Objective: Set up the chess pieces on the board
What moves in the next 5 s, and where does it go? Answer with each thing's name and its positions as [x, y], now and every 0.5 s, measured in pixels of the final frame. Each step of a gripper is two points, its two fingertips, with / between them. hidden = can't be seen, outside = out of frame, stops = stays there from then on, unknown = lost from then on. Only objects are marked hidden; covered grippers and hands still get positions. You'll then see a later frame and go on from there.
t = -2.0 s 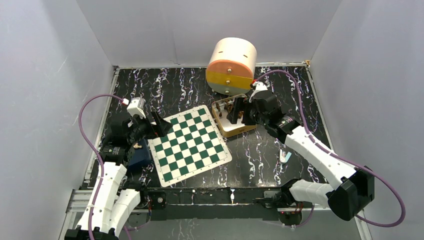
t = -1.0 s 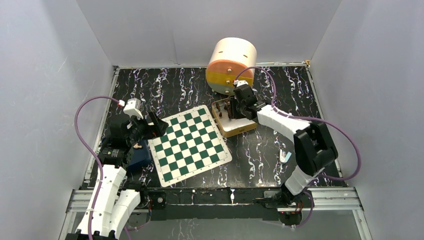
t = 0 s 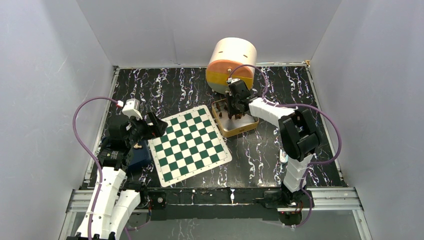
tall dark brown chess piece: [233, 115] [233, 115] [233, 115] [233, 115] [233, 115] [233, 115] [233, 115] [232, 112] [232, 107] [231, 104] [225, 101]
robot's left gripper: [150, 125]/[167, 123] [150, 126]/[167, 124] [150, 126]/[167, 124] [150, 126]/[167, 124] [150, 126]/[167, 124] [150, 126]/[167, 124] [150, 127]/[167, 124] [150, 127]/[167, 124] [150, 127]/[167, 124] [151, 127]/[167, 124] [165, 126]/[173, 117]
robot's right gripper: [229, 111]/[232, 111] [232, 110]/[232, 110] [230, 107]/[233, 106] [229, 111]/[233, 110] [230, 112]/[232, 112] [230, 112]/[232, 112] [232, 113]/[234, 113] [232, 108]/[234, 108] [233, 105]/[234, 105] [232, 101]/[233, 101] [225, 94]/[227, 94]

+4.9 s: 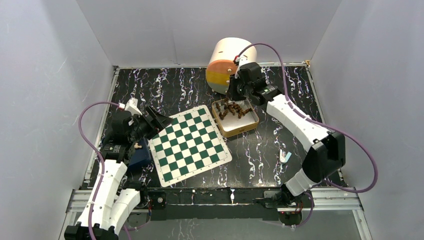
tall dark brown chess piece: [227, 101] [212, 102] [202, 102] [199, 101] [200, 102] [199, 104] [194, 106] [182, 108] [172, 114] [172, 117] [174, 119]
robot's left gripper: [163, 127]/[173, 119] [174, 112]/[177, 102] [189, 112]/[189, 101] [194, 108]/[192, 98] [193, 106]/[191, 101] [193, 108]/[192, 103] [192, 110]/[192, 108] [178, 105]/[180, 104] [165, 114]/[168, 113] [169, 115]/[172, 115] [171, 117]/[174, 117]
robot's right gripper: [227, 95]/[229, 94] [216, 95]/[217, 95] [210, 95]/[210, 95] [208, 95]/[209, 95] [208, 95]/[209, 96] [207, 98]/[208, 98] [208, 101]/[209, 102] [218, 109]/[219, 109] [225, 115]/[226, 115] stops

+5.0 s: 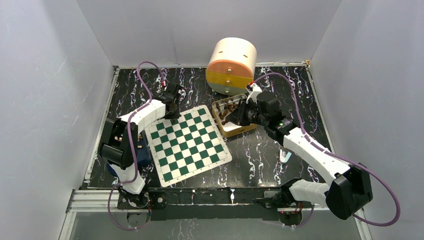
dark brown chess piece: [224, 123] [224, 123] [224, 123] [224, 123] [224, 123] [219, 121] [207, 113] [195, 108] [189, 114] stops
robot's left gripper: [171, 117]/[174, 117] [172, 116]/[174, 116] [171, 117]/[174, 117] [169, 117]/[175, 117] [169, 110]/[176, 109] [159, 112]/[173, 110] [142, 126]/[163, 123] [132, 124]/[153, 119] [127, 123]/[149, 118] stops
robot's right gripper: [227, 117]/[228, 117] [227, 117]/[228, 117] [227, 117]/[228, 117] [227, 117]/[228, 117] [226, 118]/[228, 118] [223, 119]/[225, 119] [206, 107]/[207, 107] [194, 103]/[195, 102] [190, 111]/[191, 110] [187, 113]/[188, 112] [186, 113]/[190, 111]

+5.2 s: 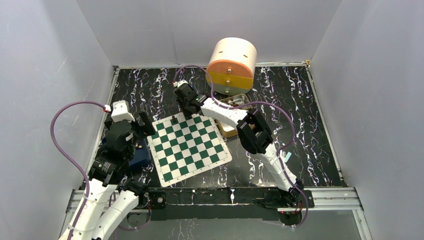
robot's right gripper: [186, 113]/[189, 111] [187, 113]/[189, 112] [187, 112]/[188, 111] [183, 112]/[188, 110] [198, 106]/[203, 104] [228, 107]/[233, 105] [226, 103]/[232, 101] [225, 102]/[230, 101] [225, 102]/[229, 101] [227, 102]/[229, 102] [228, 104]/[230, 104]

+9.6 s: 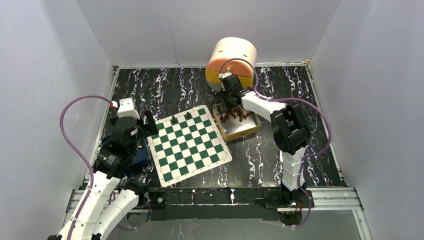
small dark brown chess piece: [229, 109] [226, 104] [214, 97] [194, 97] [185, 95] [184, 92] [183, 92] [183, 92] [182, 91] [182, 92] [181, 97]
robot's left gripper: [132, 124]/[153, 119] [132, 124]/[154, 119] [146, 118]/[164, 113] [170, 103]/[180, 100] [173, 95]/[182, 94] [177, 96]/[186, 95] [179, 94]/[184, 94] [180, 93]/[183, 93] [178, 96]/[185, 97] [178, 96]/[184, 97] [181, 100]/[183, 100]
robot's right gripper: [228, 104]/[230, 104] [227, 98]/[228, 98] [215, 90]/[217, 90] [196, 95]/[196, 96] [185, 93]/[185, 95] [185, 93]/[185, 94] [184, 92]/[184, 93] [183, 93]/[184, 94] [182, 94]/[183, 96] [182, 94]/[183, 96] [183, 99]/[183, 100]

